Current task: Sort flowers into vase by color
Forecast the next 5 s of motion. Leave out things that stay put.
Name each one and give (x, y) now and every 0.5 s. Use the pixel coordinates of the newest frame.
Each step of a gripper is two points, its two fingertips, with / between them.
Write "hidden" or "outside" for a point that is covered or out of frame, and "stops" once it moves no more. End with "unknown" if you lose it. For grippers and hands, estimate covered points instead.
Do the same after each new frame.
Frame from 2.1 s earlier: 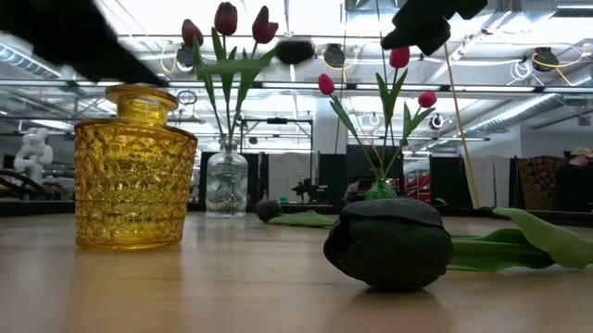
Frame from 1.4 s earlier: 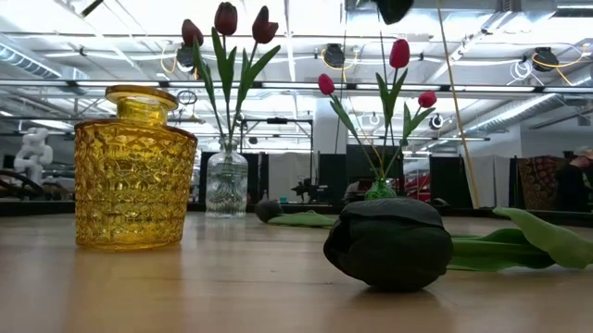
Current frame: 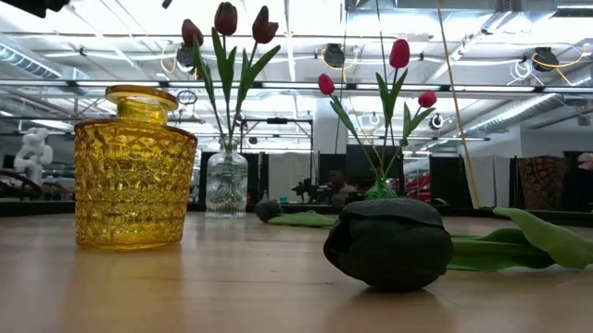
black tulip with green stem: (167, 4) (187, 8) (212, 9) (222, 5) (243, 11) (252, 31) (214, 24) (150, 25) (145, 42) (157, 63) (157, 75)

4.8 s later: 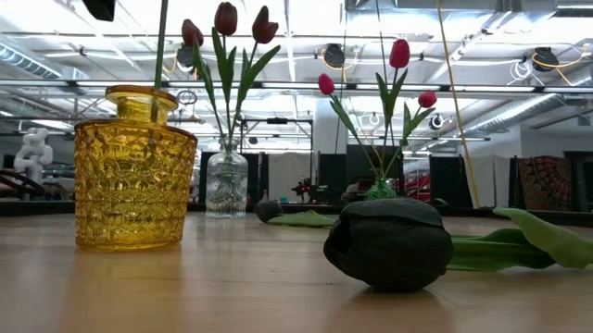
black tulip with green stem: (158, 70) (156, 80) (154, 90) (152, 98) stops
black tulip with green stem: (324, 218) (324, 218) (324, 218) (324, 218) (326, 211) (328, 201) hidden hidden (355, 6) (355, 10) (300, 20)
robot's left gripper: outside outside outside outside (96, 5)/outside outside outside outside outside outside outside
robot's right gripper: outside outside/(372, 5) (372, 60)/(363, 82) (348, 210)/(350, 203) (346, 232)/(347, 230) (364, 132)/(364, 132) outside outside outside outside outside

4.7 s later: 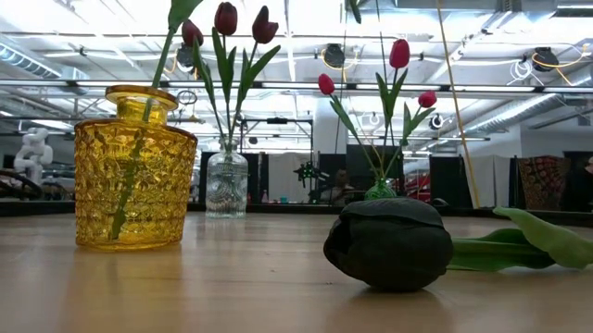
black tulip with green stem: (152, 98) (152, 98) (152, 98) (152, 98) (152, 98) (166, 98) (198, 99) (224, 100) stops
black tulip with green stem: (355, 11) (263, 26) (172, 40) (134, 53) (130, 65) (139, 70) (175, 73) (205, 81) (196, 91) stops
black tulip with green stem: (447, 244) (447, 244) (447, 244) (447, 244) (447, 244) (447, 244) (446, 245) (491, 169) (582, 17) hidden (231, 34)
yellow textured glass vase: (134, 171) (134, 171) (134, 171) (134, 171) (134, 171) (147, 172) (178, 173) (206, 174) stops
robot's left gripper: outside outside outside outside outside (109, 4)/outside outside outside outside outside outside
robot's right gripper: outside outside outside outside outside outside/(534, 80) outside/(588, 247) outside outside outside outside

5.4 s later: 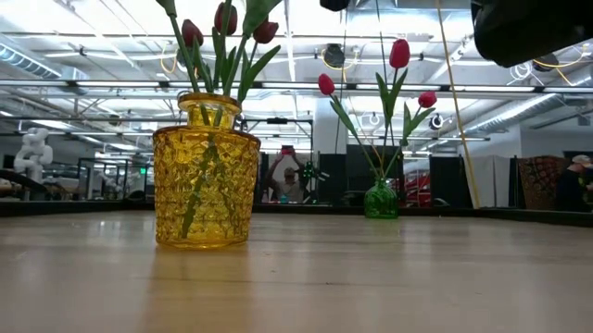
black tulip with green stem: (223, 50) (225, 62) (223, 74) (215, 83) (210, 88) stops
robot's left gripper: outside outside outside outside outside outside (148, 54)/(148, 54) (149, 92)/(149, 92) (140, 71)/(140, 71) (150, 74)/(150, 74) (155, 97)/(155, 97)
robot's right gripper: outside outside outside outside outside outside outside (583, 13)/(583, 13) (578, 39)/(578, 39) (560, 54)/(560, 54) (533, 59)/(533, 59)

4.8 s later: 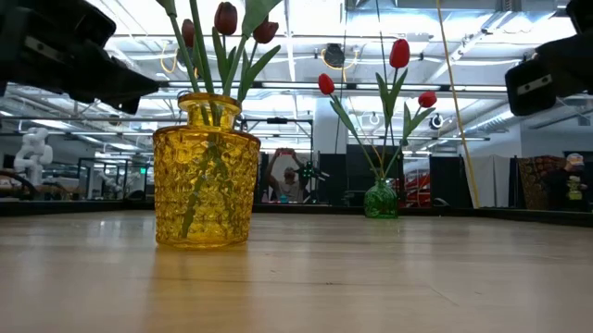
robot's left gripper: (157, 83)/(157, 83) (149, 104)/(149, 104) (147, 94)/(147, 94) (140, 88)/(140, 88) (140, 83)/(140, 83) (143, 77)/(143, 77) stops
robot's right gripper: (544, 49)/(543, 49) (527, 64)/(527, 64) (512, 71)/(512, 71) (512, 71)/(512, 71) (511, 71)/(511, 71) (511, 71)/(511, 71) (510, 66)/(510, 66) (504, 72)/(504, 72) (494, 67)/(494, 67) (485, 73)/(485, 73) (484, 73)/(484, 73)

